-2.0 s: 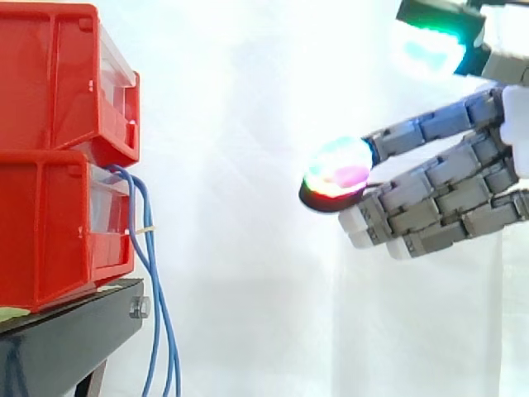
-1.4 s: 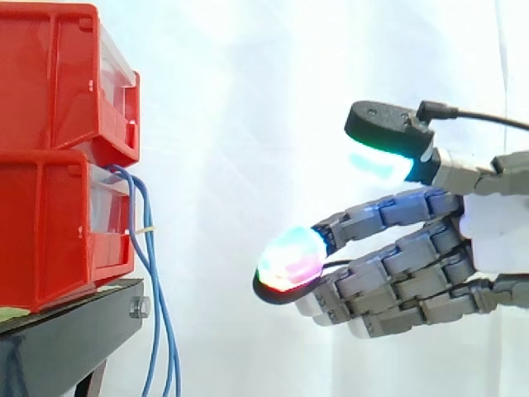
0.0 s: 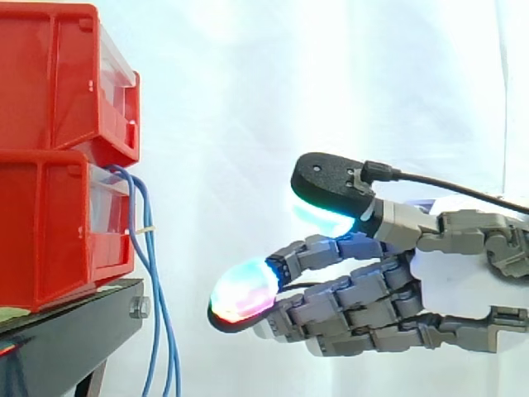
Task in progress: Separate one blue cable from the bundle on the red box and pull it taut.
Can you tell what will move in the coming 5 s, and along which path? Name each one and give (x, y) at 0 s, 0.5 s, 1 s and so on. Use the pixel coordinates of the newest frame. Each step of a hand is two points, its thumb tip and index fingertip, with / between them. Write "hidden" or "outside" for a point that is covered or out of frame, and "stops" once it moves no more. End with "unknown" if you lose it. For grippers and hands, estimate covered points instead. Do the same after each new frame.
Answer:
bundle of blue cables: (154, 283) (154, 283) (154, 283) (165, 283) (174, 281) (182, 278) (190, 276) (197, 275) (202, 276) (204, 275) (208, 272)
five-fingered robot hand: (298, 207)/(226, 298) (241, 263)/(172, 354) (200, 294)/(126, 382) (188, 194)/(91, 321) (200, 213)/(115, 328) (211, 233)/(139, 334) (222, 252)/(164, 341) (236, 265)/(185, 353) (239, 299)/(199, 375) (237, 311)/(201, 380) (241, 287)/(202, 360)

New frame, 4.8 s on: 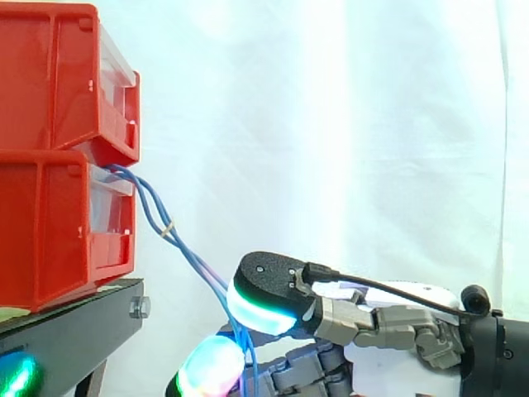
bundle of blue cables: (205, 275) (212, 268) (235, 263) (257, 253) (268, 232) (269, 226) (272, 223) (278, 218) (278, 217) (275, 224) (272, 230)
five-fingered robot hand: (236, 303)/(198, 372) (248, 265)/(207, 342) (259, 246)/(230, 303) (274, 222)/(254, 260) (293, 200)/(270, 223) (293, 156)/(274, 210) (293, 161)/(278, 207) (298, 167)/(286, 200) (323, 192)/(297, 192) (323, 184)/(298, 201) (316, 168)/(298, 207)

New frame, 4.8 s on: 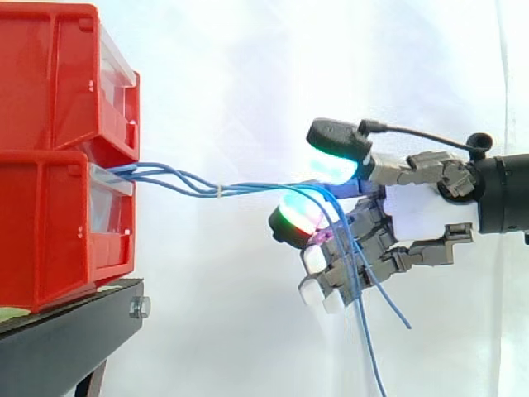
bundle of blue cables: (274, 228) (268, 233) (266, 236) (269, 235) (278, 234) (274, 236) (269, 237) (264, 238) (261, 238) (269, 240) (269, 241)
five-fingered robot hand: (316, 165)/(298, 207) (316, 173)/(298, 208) (319, 175)/(299, 208) (326, 168)/(303, 207) (324, 159)/(305, 207) (321, 148)/(307, 211) (329, 164)/(308, 213) (339, 187)/(308, 214) (346, 199)/(308, 215) (342, 165)/(309, 217) (336, 187)/(309, 217)

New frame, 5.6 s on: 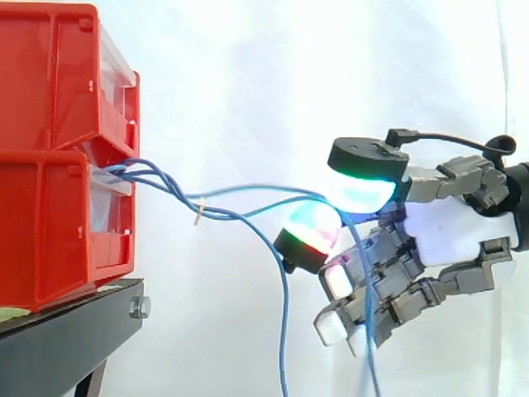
bundle of blue cables: (263, 241) (267, 240) (271, 238) (274, 237) (283, 228) (278, 232) (278, 233) (287, 227) (291, 223) (292, 230) (293, 234)
five-fingered robot hand: (344, 194)/(312, 218) (343, 192)/(314, 220) (342, 191)/(316, 222) (341, 190)/(317, 223) (337, 164)/(316, 218) (344, 177)/(318, 214) (352, 177)/(319, 210) (356, 163)/(324, 202) (357, 163)/(333, 197) (362, 178)/(341, 210) (372, 184)/(347, 215)

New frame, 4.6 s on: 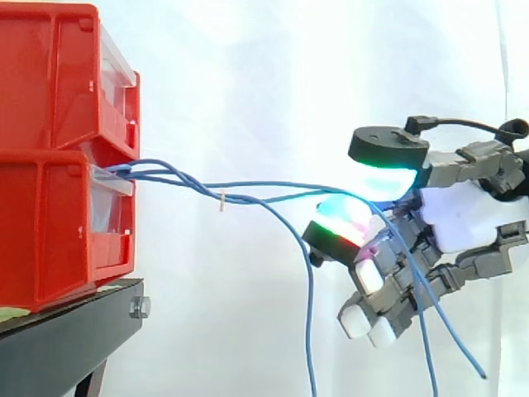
bundle of blue cables: (293, 232) (293, 234) (293, 236) (294, 233) (294, 232) (294, 232) (294, 233) (289, 238) (278, 240) (269, 238) (268, 243)
five-fingered robot hand: (364, 182)/(342, 213) (374, 185)/(349, 215) (386, 190)/(354, 216) (408, 206)/(354, 210) (420, 212)/(355, 207) (414, 205)/(359, 208) (409, 198)/(363, 208) (398, 174)/(362, 214) (397, 173)/(365, 210) (397, 178)/(366, 207) (405, 198)/(372, 226)

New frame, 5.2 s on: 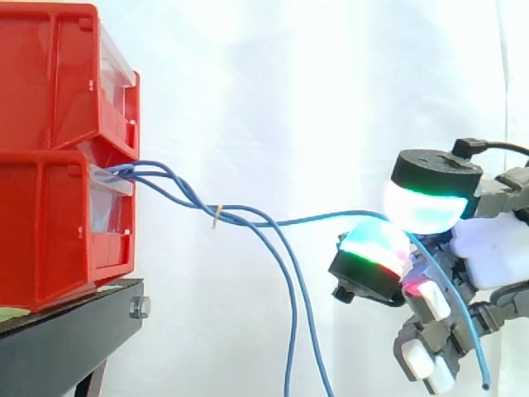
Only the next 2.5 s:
bundle of blue cables: (269, 248) (254, 241) (251, 238) stops
five-fingered robot hand: (410, 212)/(377, 238) (382, 186)/(351, 213) (371, 177)/(340, 201) stops

